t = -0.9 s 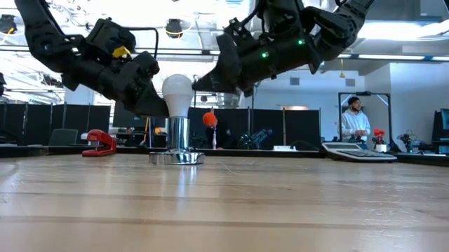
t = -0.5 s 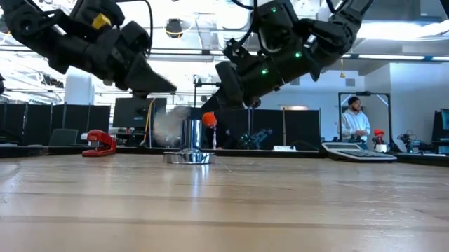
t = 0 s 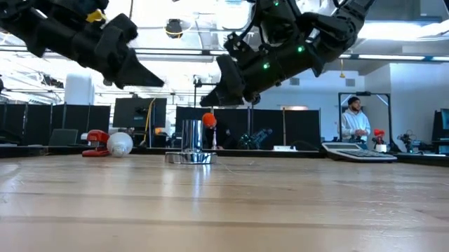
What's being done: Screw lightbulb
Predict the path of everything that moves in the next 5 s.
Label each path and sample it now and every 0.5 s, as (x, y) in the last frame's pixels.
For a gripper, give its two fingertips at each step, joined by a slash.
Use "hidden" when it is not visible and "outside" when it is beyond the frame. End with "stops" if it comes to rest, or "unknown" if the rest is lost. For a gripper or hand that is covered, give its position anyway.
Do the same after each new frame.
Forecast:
white light bulb: (120, 144) (121, 145) (122, 144) (123, 144) (127, 144) (130, 144) (150, 146) (156, 147) (154, 148) (149, 148) (138, 147)
chrome lamp socket: (192, 144) (192, 144) (192, 144) (192, 144) (192, 144) (192, 144) (192, 144) (212, 145) stops
left gripper: (164, 83)/(161, 85) (141, 111)/(116, 110) (131, 132)/(106, 134) (130, 142)/(112, 145) (129, 148)/(115, 150) (128, 153)/(117, 154) (137, 155)/(130, 157) (134, 159)/(129, 160) (128, 137)/(122, 138) (123, 104)/(120, 105) (131, 60)/(127, 61)
right gripper: (200, 103)/(203, 105) (200, 97)/(203, 100) (201, 98)/(204, 101) (204, 106)/(207, 109) (210, 116)/(213, 119) (215, 126)/(218, 129) (224, 132)/(228, 133) (227, 104)/(230, 106) (230, 81)/(234, 83) (232, 70)/(239, 75) outside

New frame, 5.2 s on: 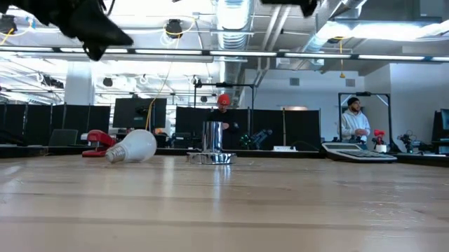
white light bulb: (134, 146) (139, 147) (144, 147) (149, 147) (150, 147) (146, 147) (139, 147) (139, 147) (144, 148) (150, 148) (151, 148)
left gripper: (133, 42)/(130, 43) (123, 29)/(120, 31) (112, 17)/(109, 18) (103, 8)/(101, 10) (104, 21)/(101, 23) (107, 37)/(104, 39) (109, 42)/(107, 45) (108, 44)/(106, 46) (103, 43)/(100, 45) stops
right gripper: outside outside outside (330, 8)/(333, 10) (347, 11)/(350, 14) (357, 13)/(360, 15) (361, 24)/(364, 27) (360, 31)/(363, 34) (351, 57)/(354, 59) (355, 43)/(358, 46) (355, 43)/(358, 46)

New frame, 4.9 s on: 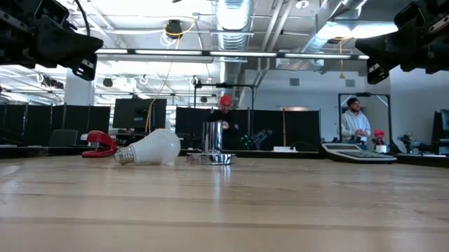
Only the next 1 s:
white light bulb: (152, 148) (148, 148) (142, 148)

